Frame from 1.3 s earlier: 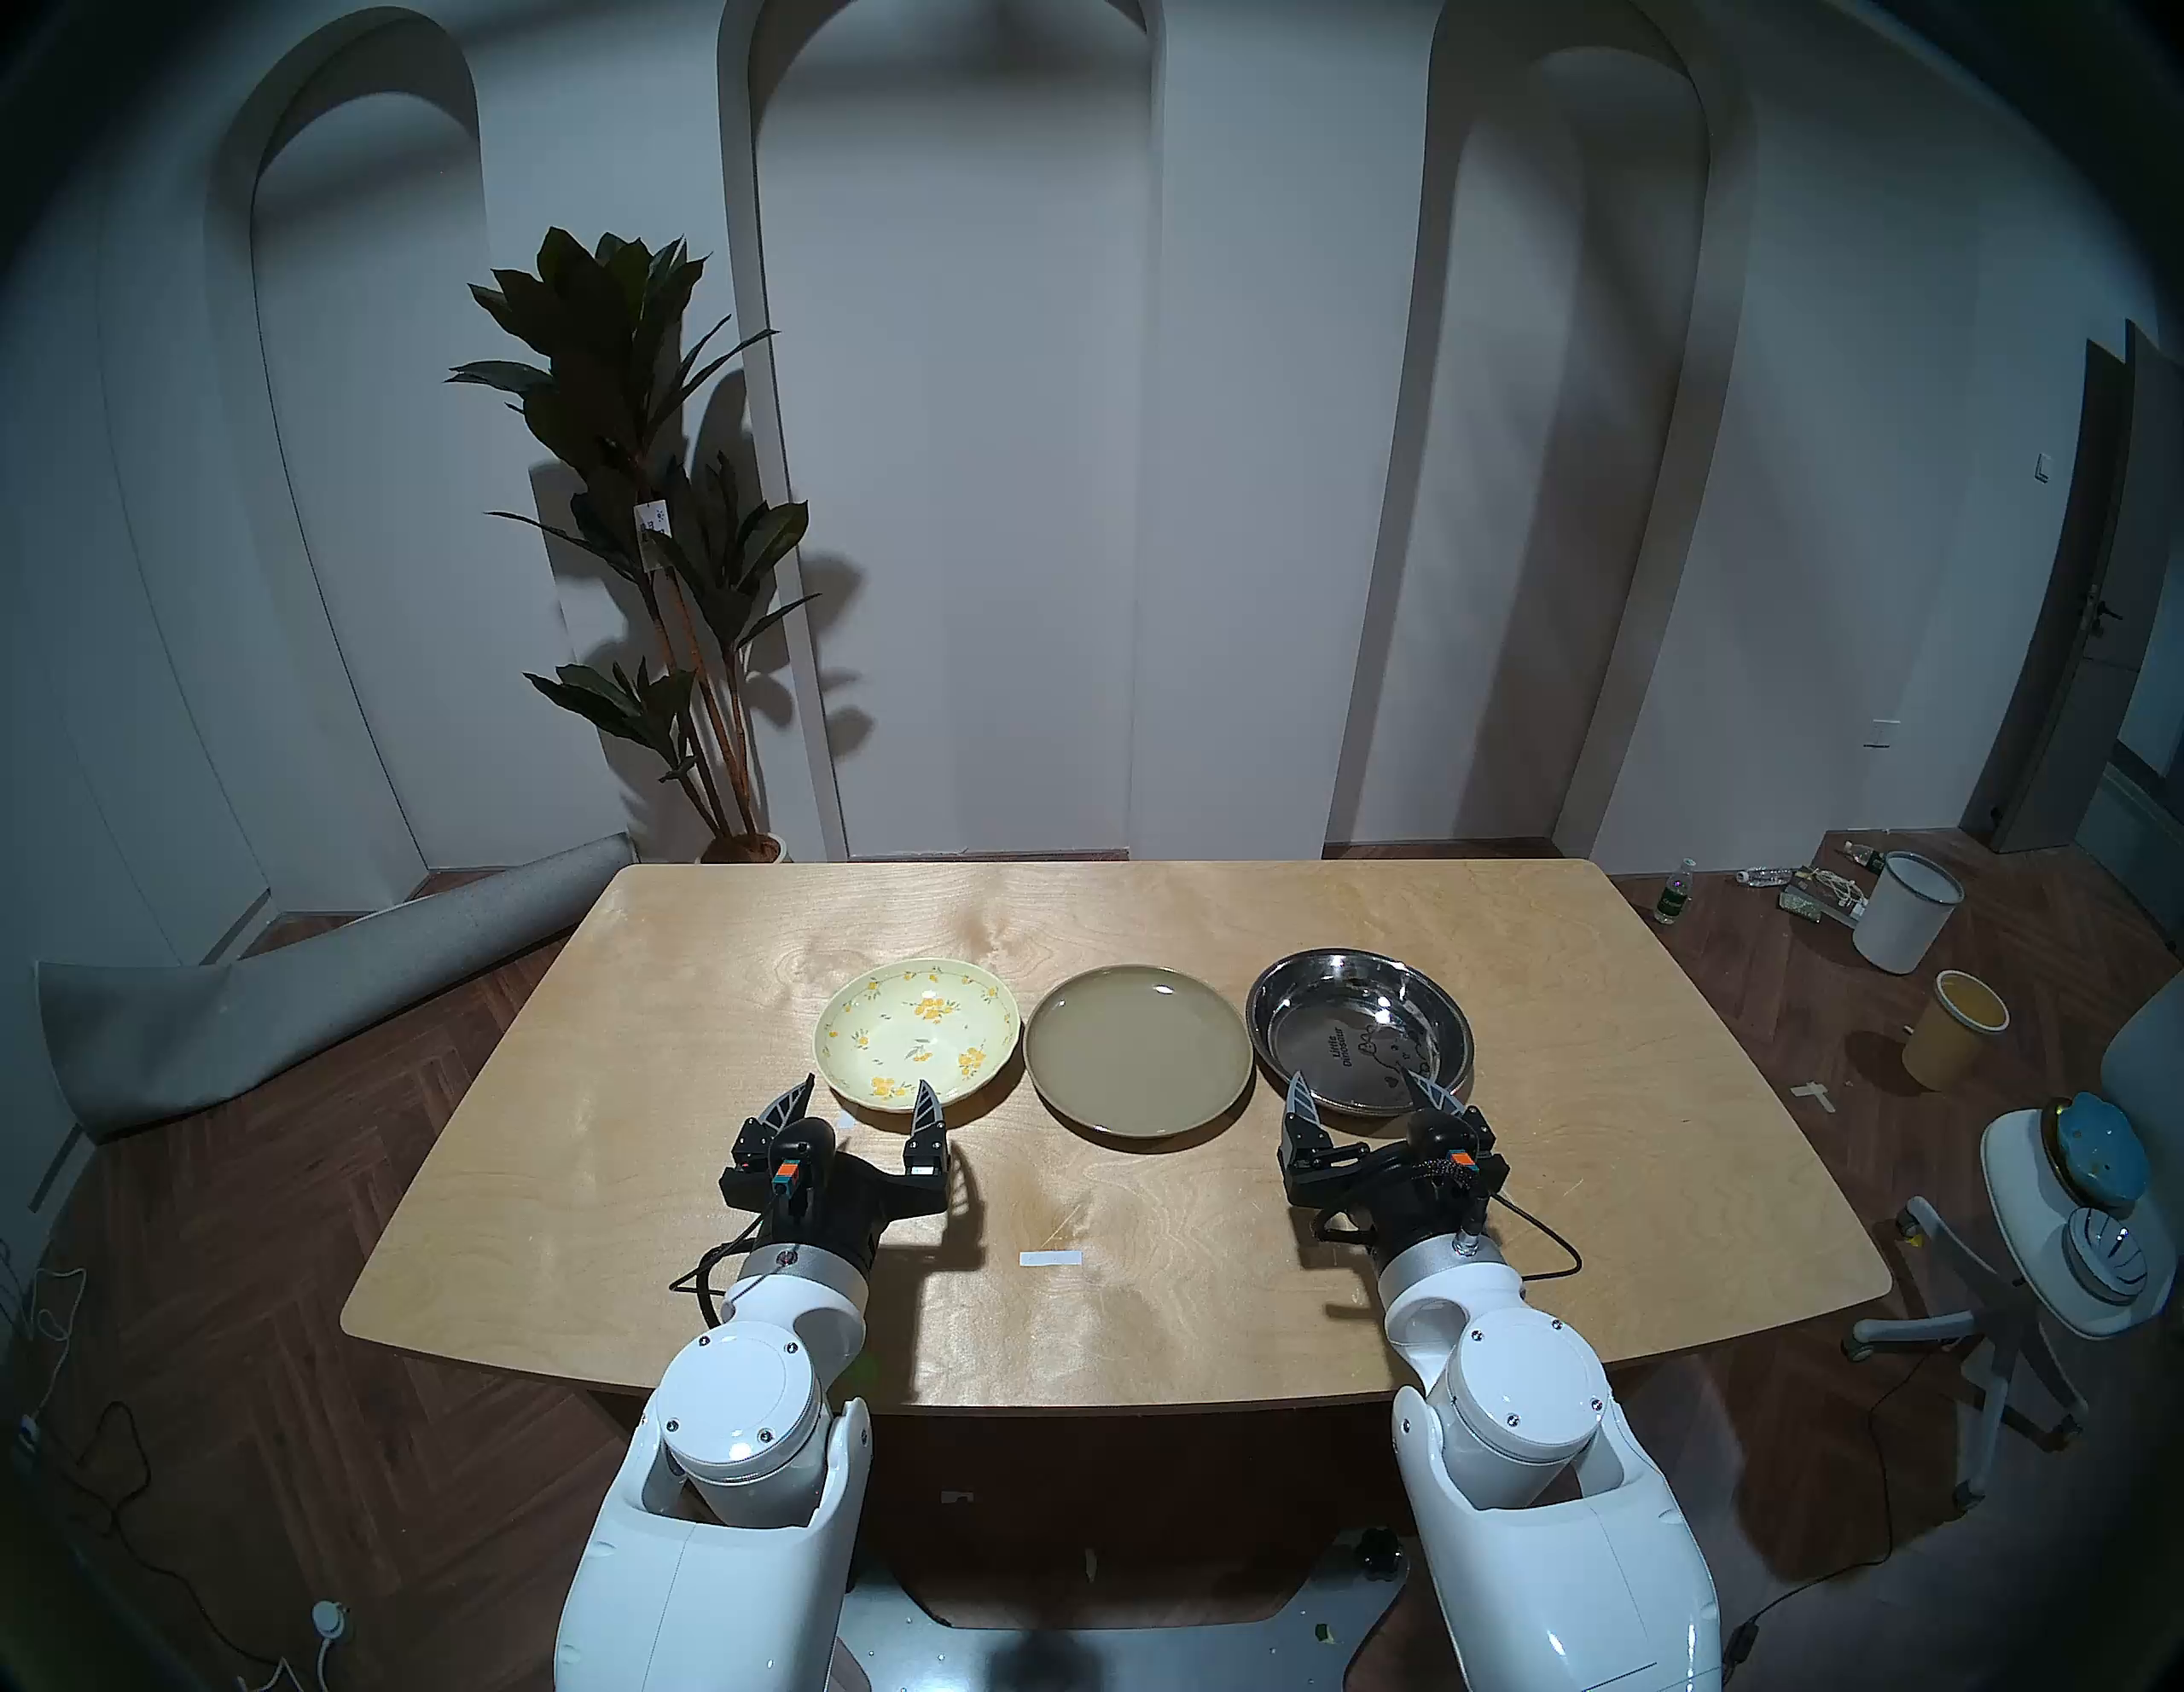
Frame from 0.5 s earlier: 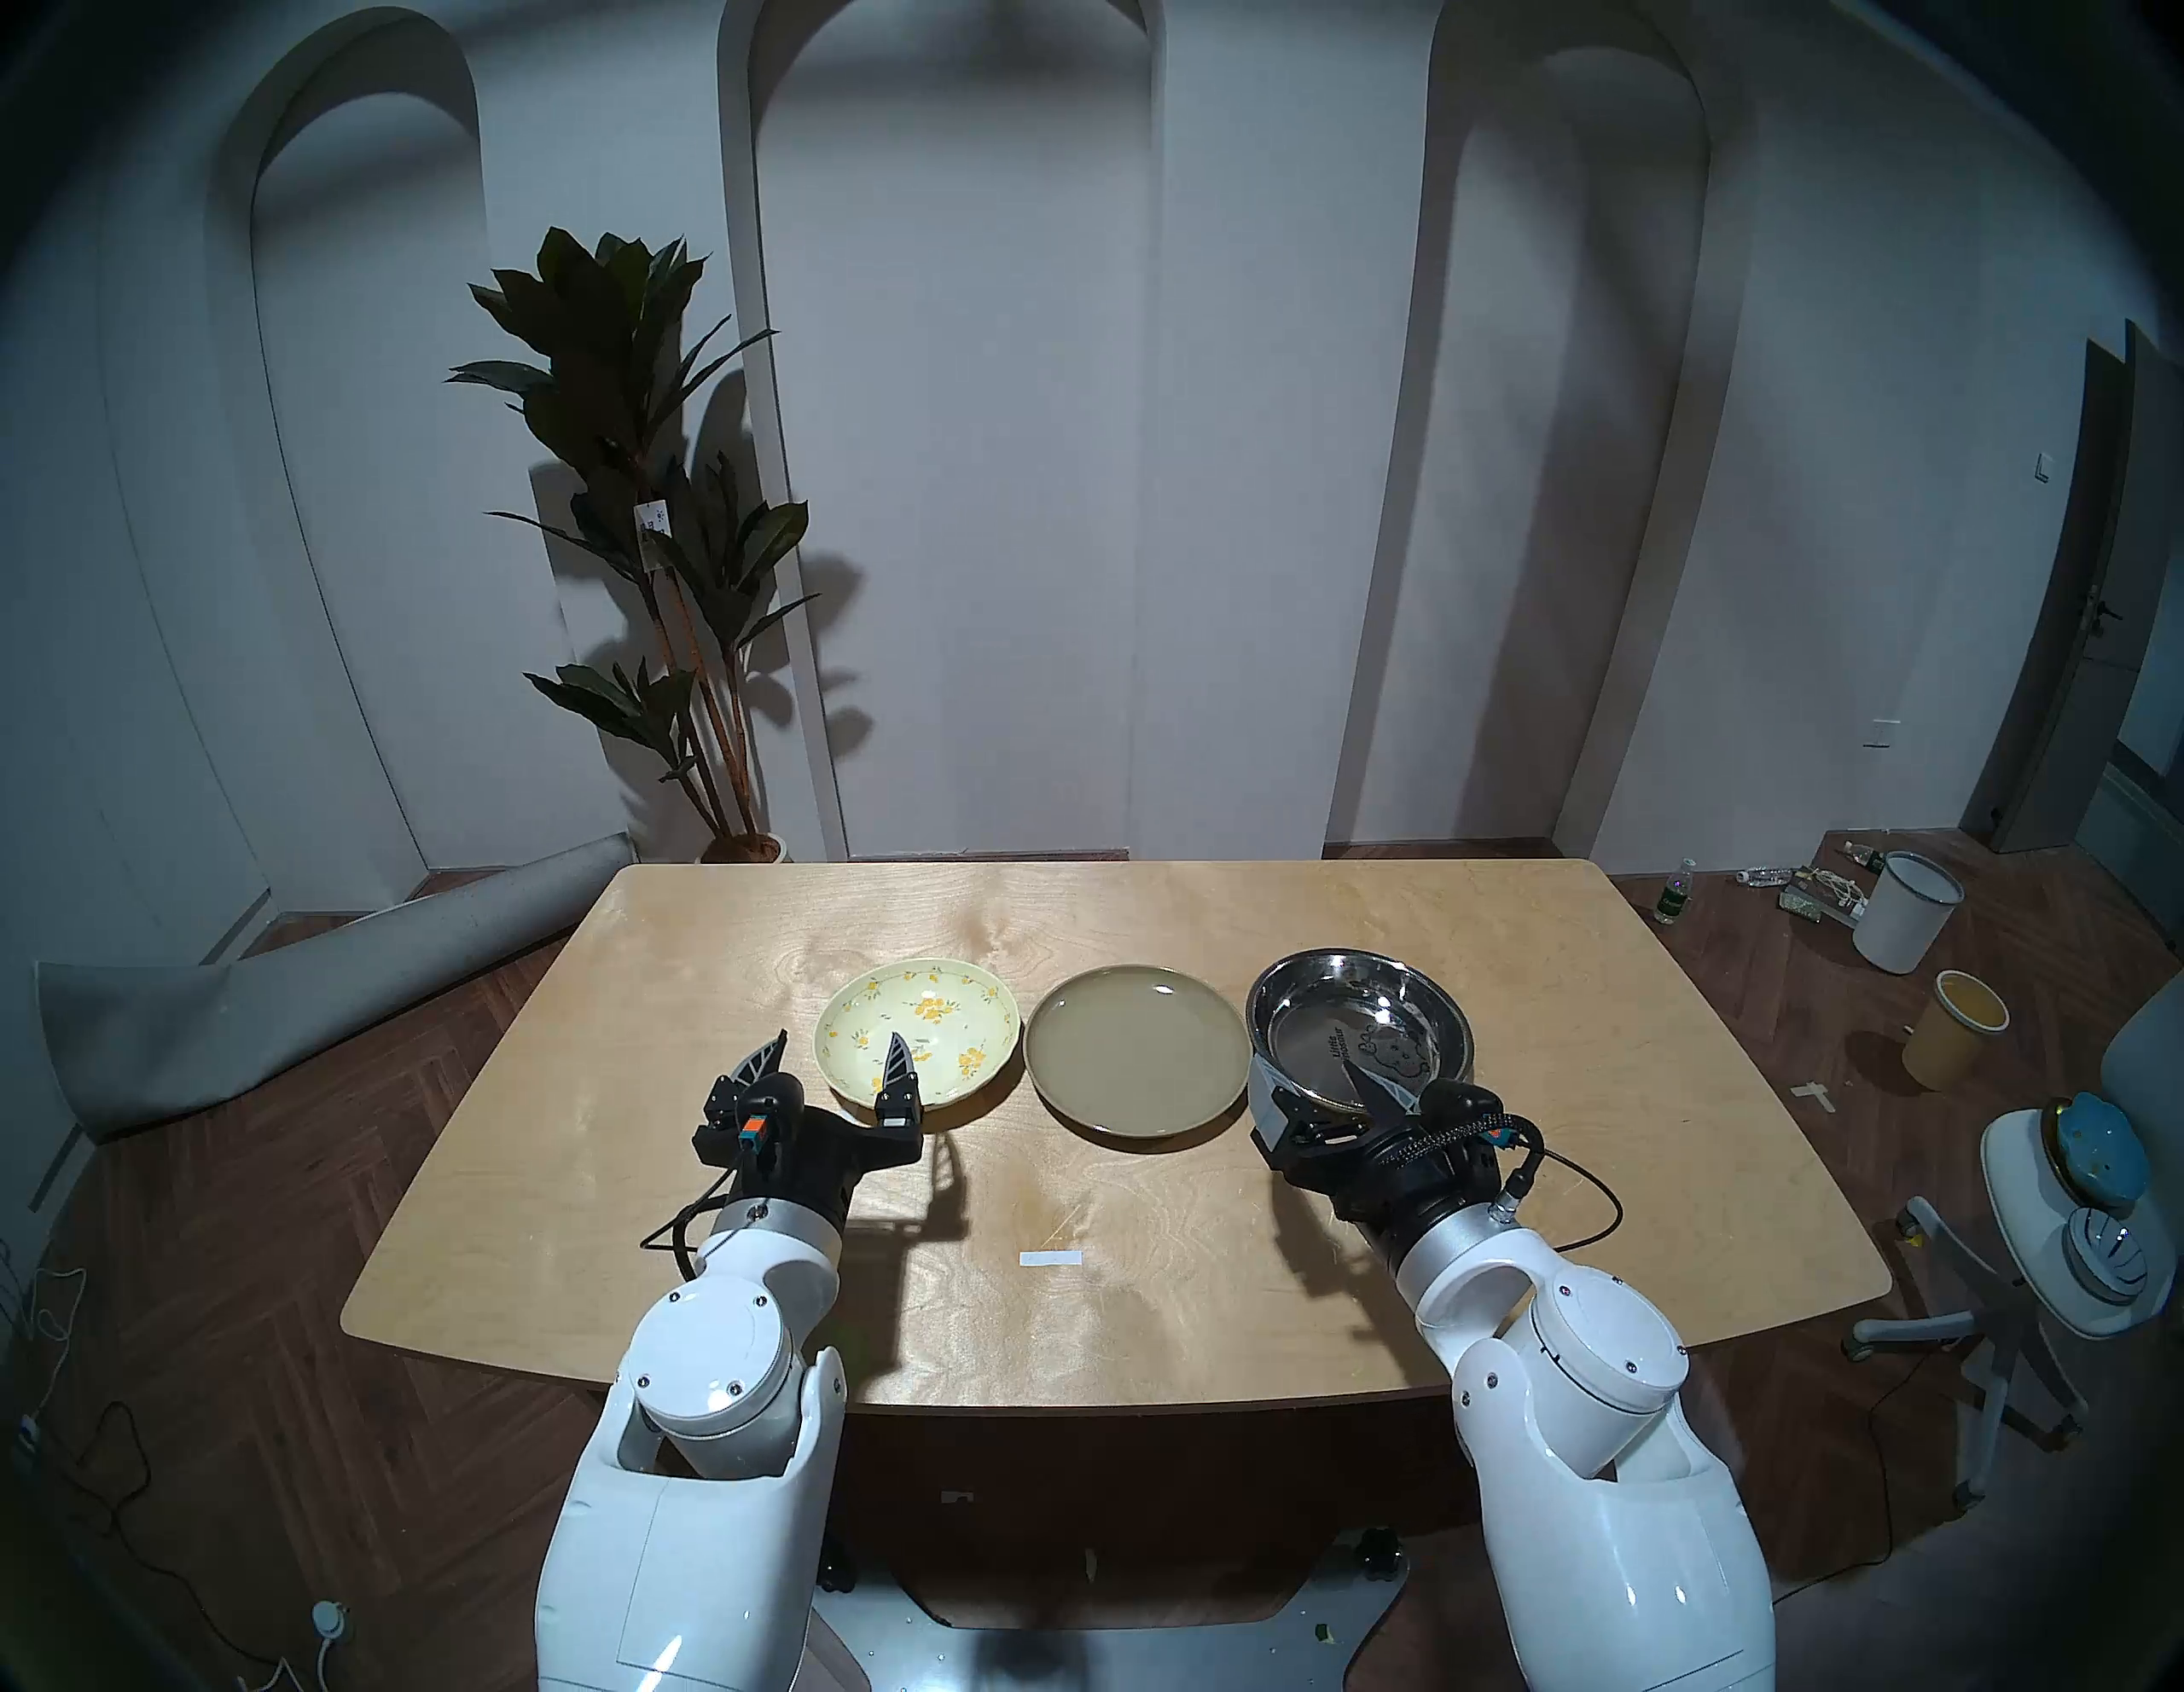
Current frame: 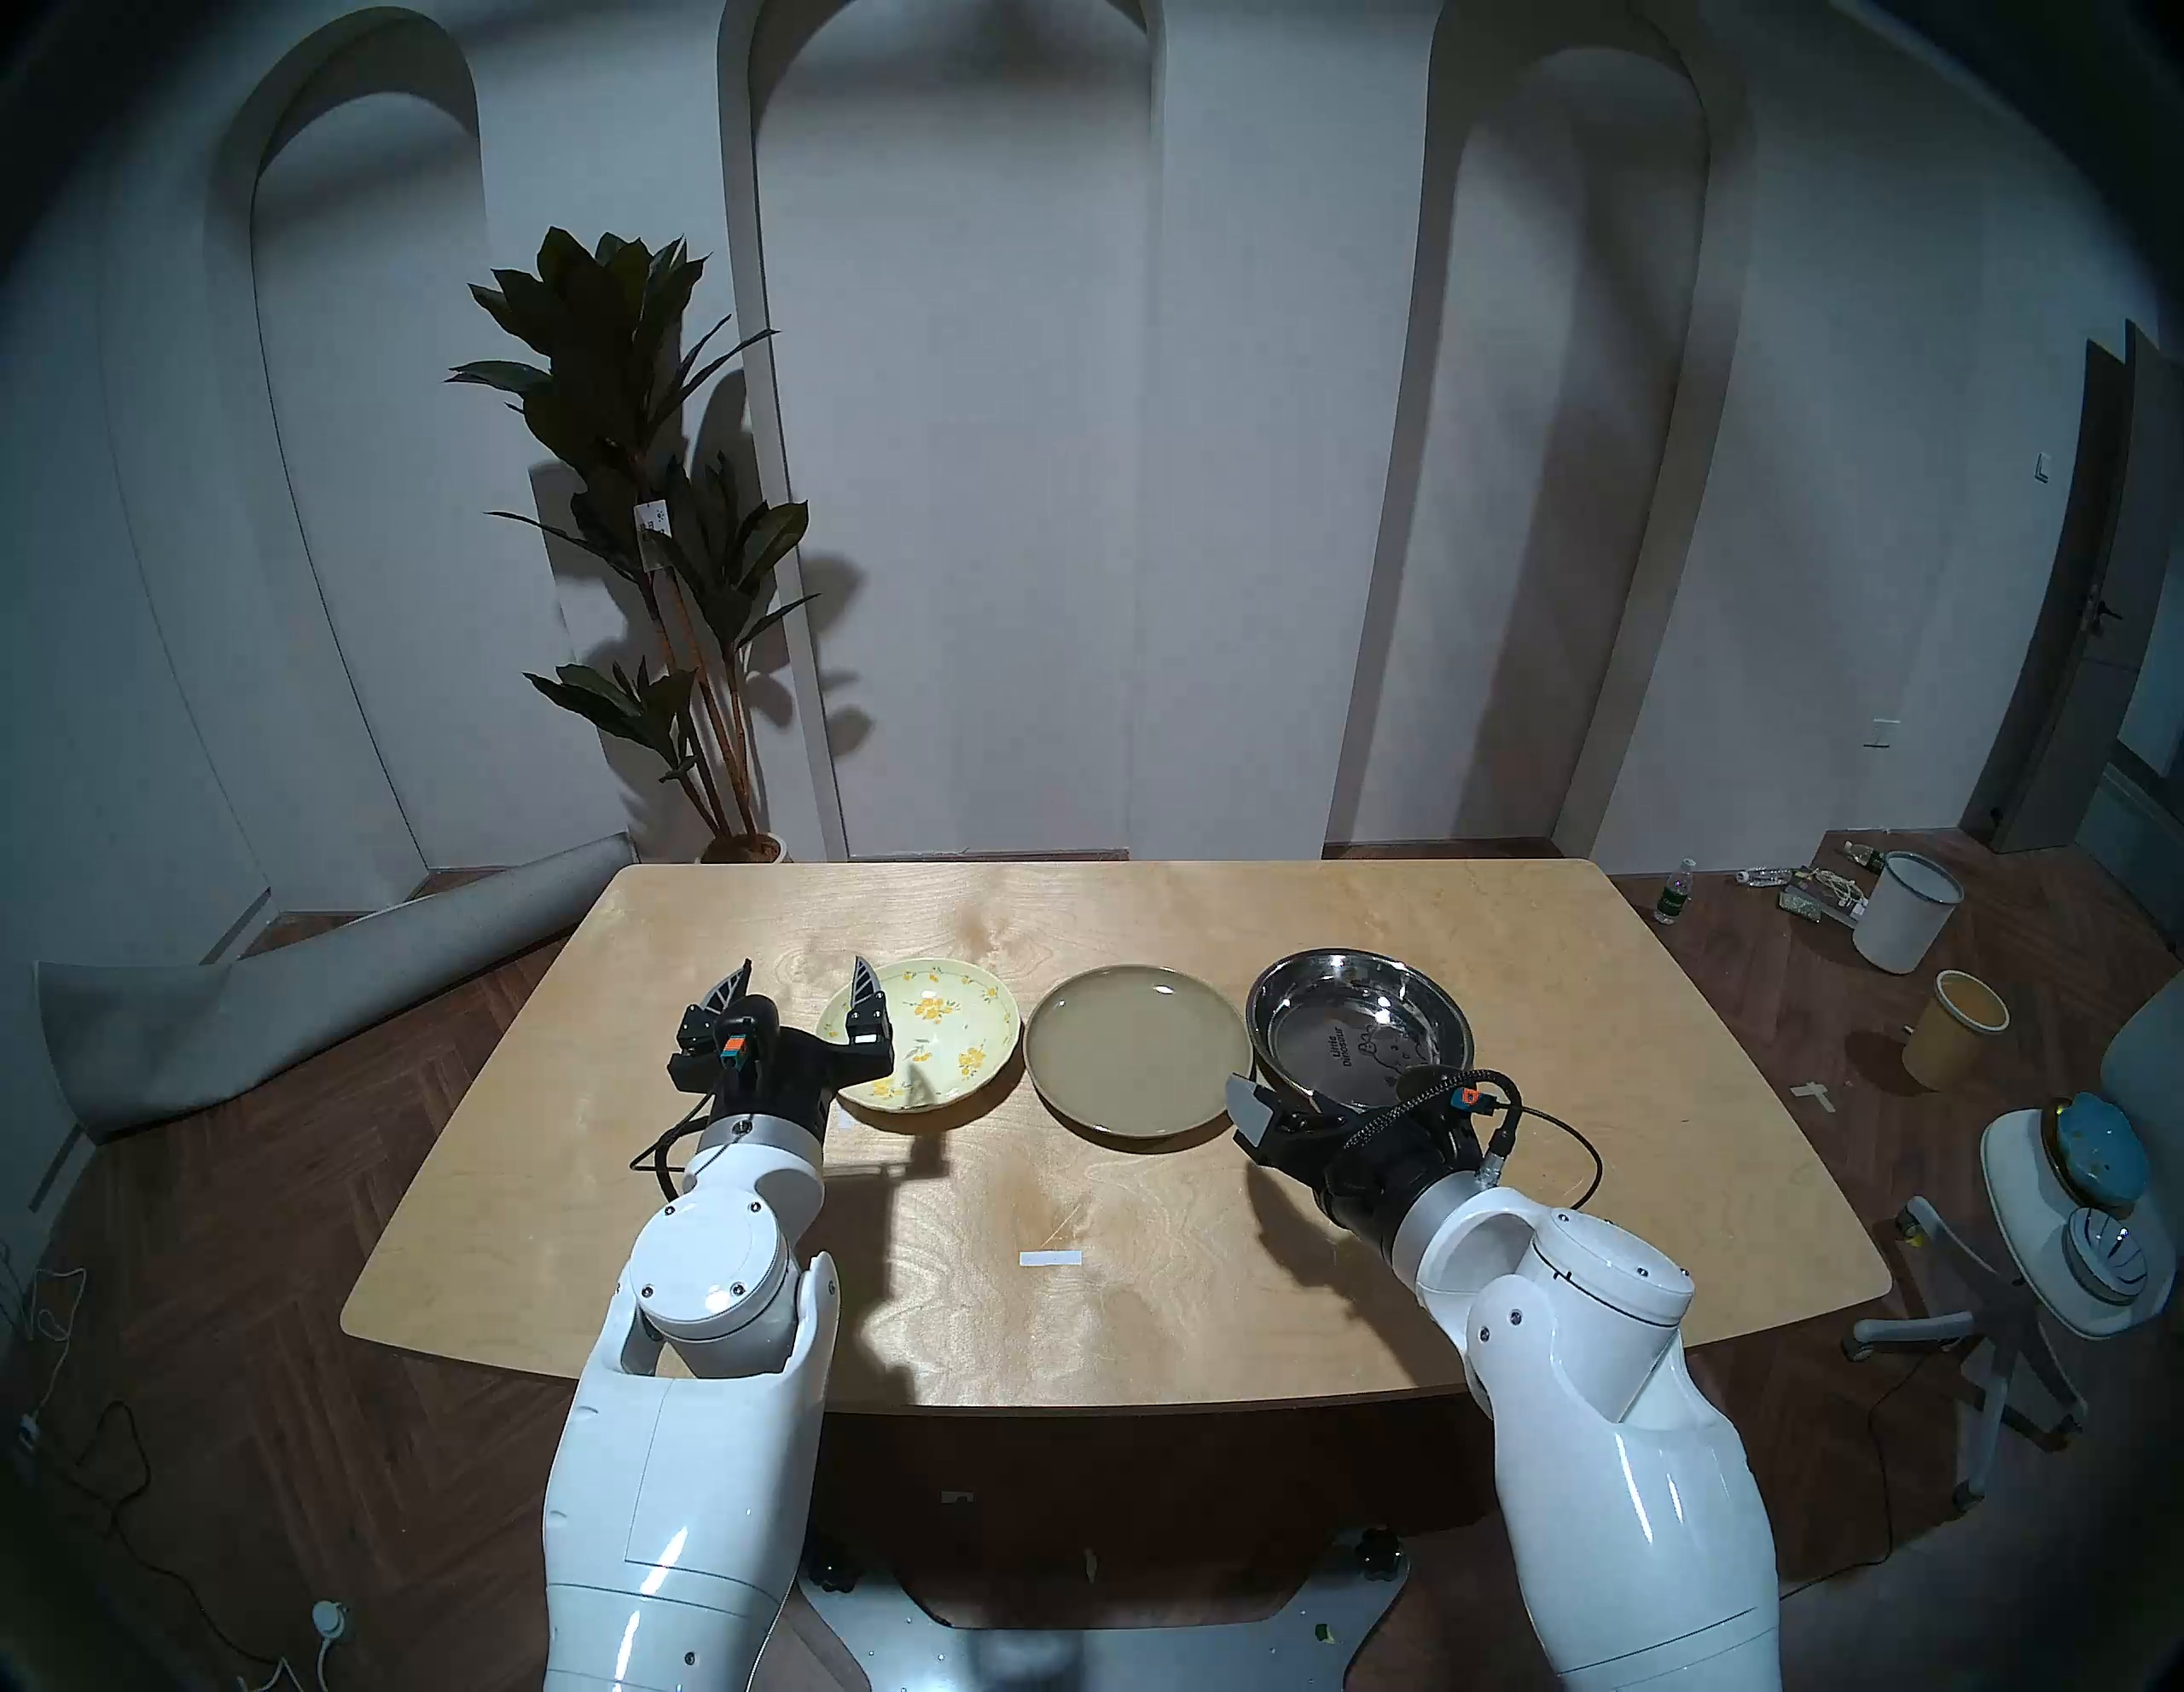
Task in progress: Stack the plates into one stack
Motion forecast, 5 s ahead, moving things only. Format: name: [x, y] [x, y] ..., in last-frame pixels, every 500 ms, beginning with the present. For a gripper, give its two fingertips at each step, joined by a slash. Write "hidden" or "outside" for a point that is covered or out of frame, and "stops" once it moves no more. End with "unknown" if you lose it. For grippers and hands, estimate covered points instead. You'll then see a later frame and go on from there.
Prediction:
olive green plate: [1136, 1051] [1136, 1051] [1136, 1051] [1136, 1051] [1136, 1051] [1136, 1051] [1136, 1051] [1117, 1045] [1130, 1038] [1152, 1032] [1213, 994]
robot's left gripper: [747, 975]/[850, 968] [709, 906]/[812, 897] [708, 880]/[810, 872] stops
robot's right gripper: [1304, 1097]/[1225, 1080] [1299, 1141]/[1233, 1100] [1306, 1160]/[1245, 1103] [1271, 1148]/[1218, 1083] [1261, 1119]/[1212, 1051] [1247, 1116]/[1198, 1049] [1227, 1099]/[1177, 1037] [1198, 1090]/[1165, 1051] [1178, 1075]/[1176, 1073] [1225, 1050]/[1223, 1048] [1289, 1013]/[1287, 1011]

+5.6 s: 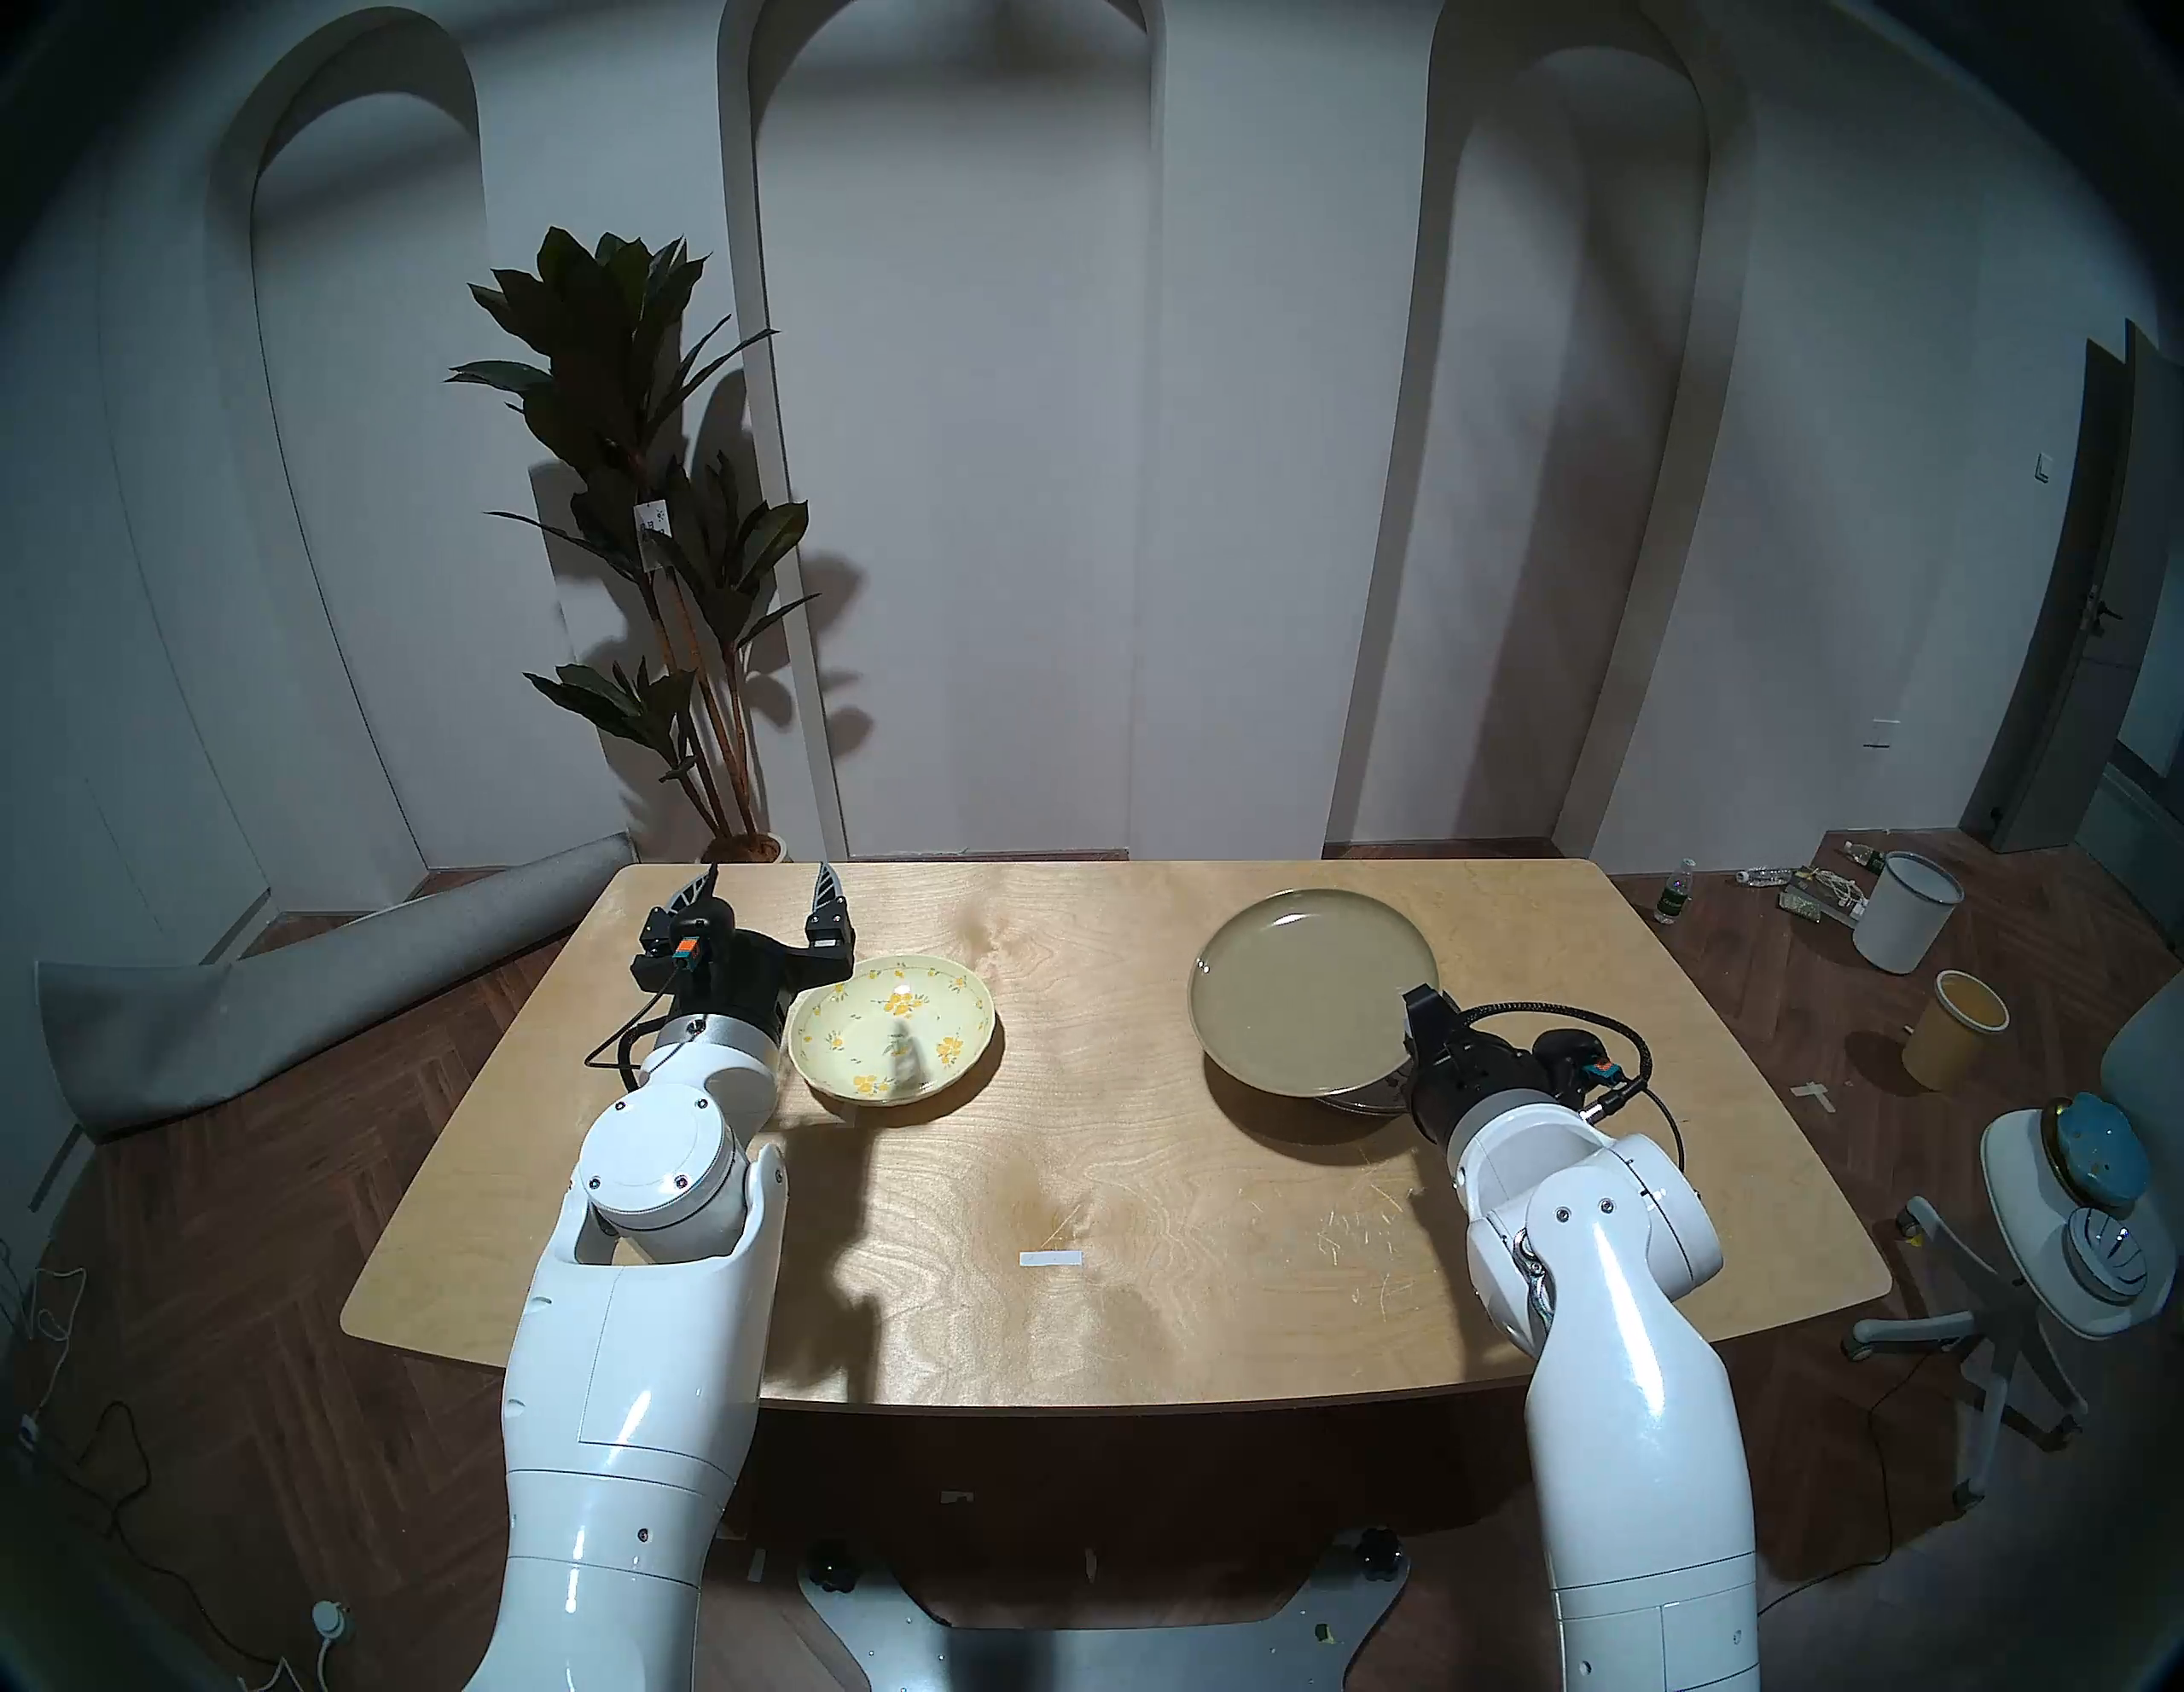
olive green plate: [1314, 993] [1344, 999] [1375, 1014] [1379, 1020] [1381, 1020] [1377, 1024] [1370, 1029] [1365, 1030] [1338, 1017] stops
robot's right gripper: [1401, 1019]/[1400, 1016] [1425, 1019]/[1424, 1016] [1462, 1044]/[1461, 1041] [1458, 1067]/[1456, 1065] [1455, 1060]/[1453, 1058] [1459, 1073]/[1457, 1070] [1454, 1078]/[1445, 1060] [1455, 1075]/[1408, 1001] [1420, 1021]/[1356, 956] [1585, 940]/[1495, 886] [1799, 920]/[1684, 896]

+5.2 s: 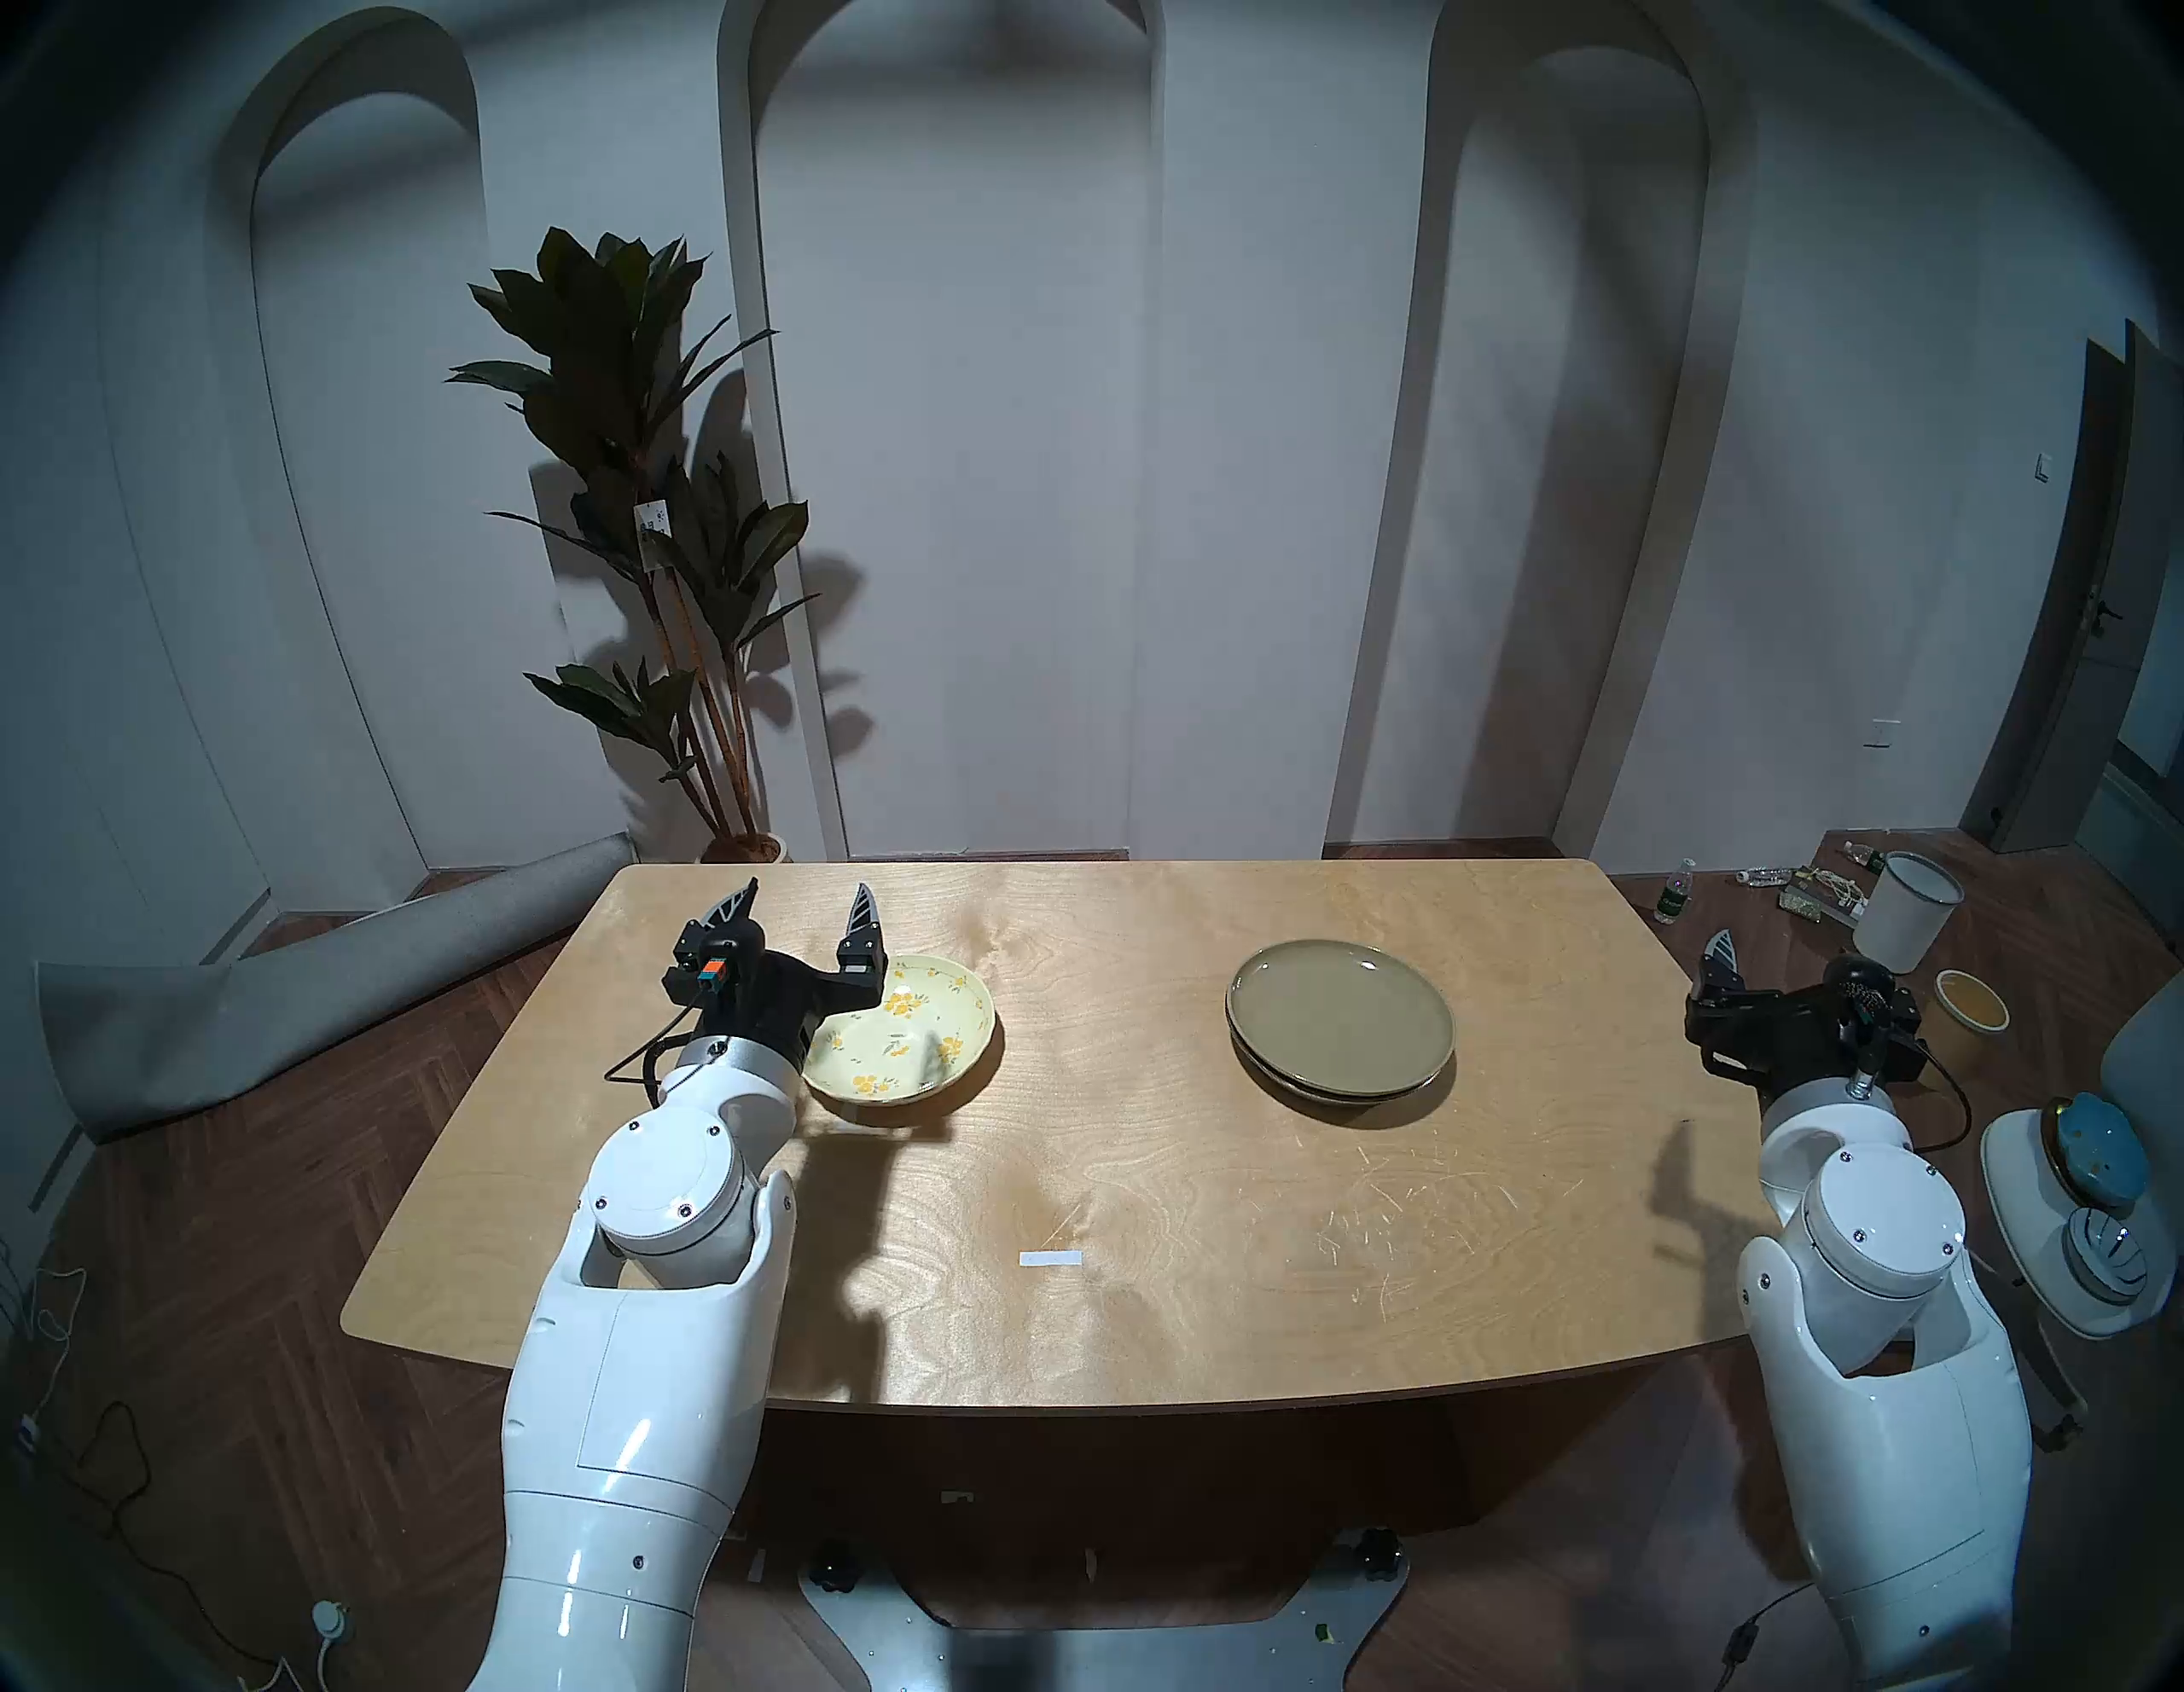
robot's left gripper: [750, 889]/[851, 890] [762, 890]/[866, 899] [752, 819]/[850, 877] [782, 826]/[845, 916] [824, 848]/[851, 951] [814, 884]/[810, 981] [795, 884]/[789, 976] [772, 881]/[755, 969] [773, 928]/[751, 1011] [771, 970]/[743, 1048] [817, 996]/[783, 1068]
robot's right gripper: [1825, 942]/[1712, 924] [1871, 883]/[1766, 876] [1891, 877]/[1788, 876] [1915, 912]/[1816, 912] [1881, 921]/[1783, 920] [1886, 898]/[1789, 893] [1901, 966]/[1816, 936] [1923, 978]/[1843, 938] [1929, 1009]/[1851, 968] stops

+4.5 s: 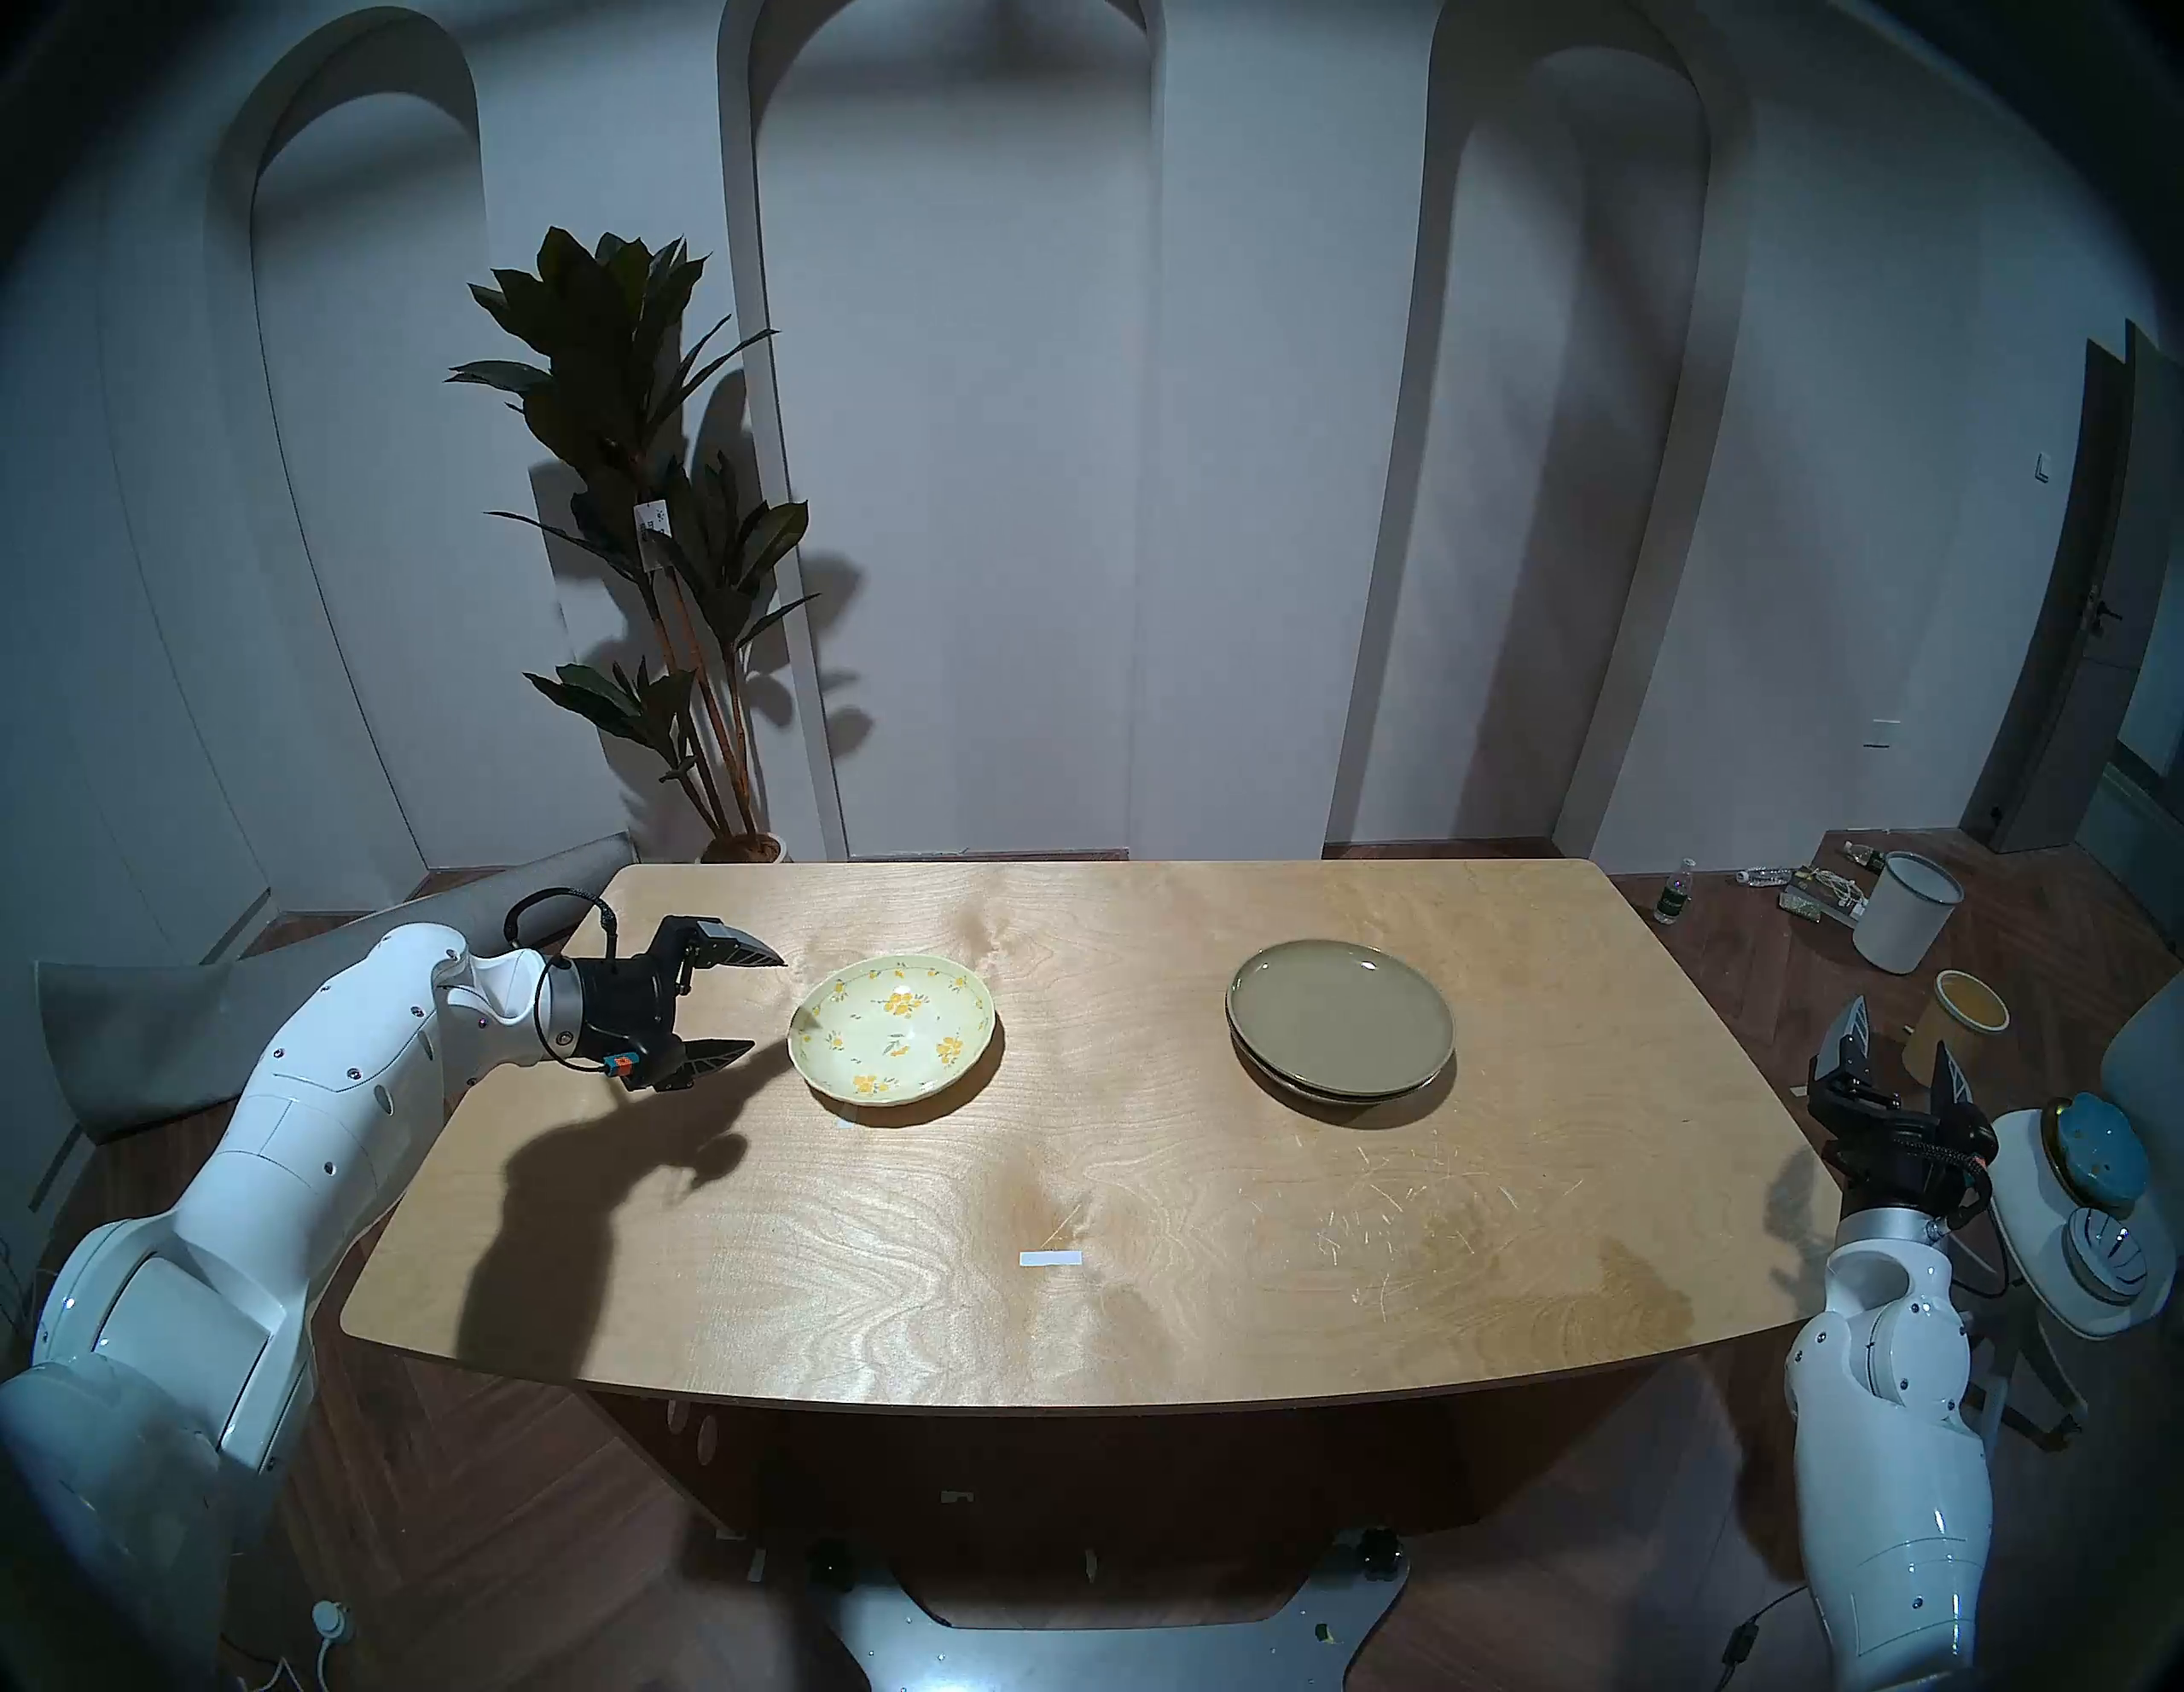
yellow floral plate: [891, 1027] [891, 1027] [891, 1027] [904, 1023] [915, 1020] [931, 1019] [930, 1010] [953, 981] [1041, 971] [1128, 962] [1207, 950]
robot's left gripper: [771, 970]/[743, 1048] [817, 996]/[783, 1068] [850, 1030]/[806, 1091] [875, 998]/[832, 1060] [883, 1000]/[836, 1059] [867, 1045]/[857, 1058] [860, 1040]/[859, 1042] [868, 1011]/[867, 1013] [930, 972]/[929, 974] [1049, 983]/[1048, 985] [1125, 962]/[1123, 964]
robot's right gripper: [1928, 1030]/[1851, 988] [1936, 1021]/[1860, 980] [1945, 1028]/[1869, 984] [1960, 1036]/[1888, 990] [1971, 1061]/[1904, 1015] [1982, 1065]/[1918, 1018] [1967, 1040]/[1896, 992] [1962, 997]/[1885, 947] [1979, 1019]/[1906, 964] [1985, 1040]/[1914, 982] [1989, 1056]/[1920, 998]

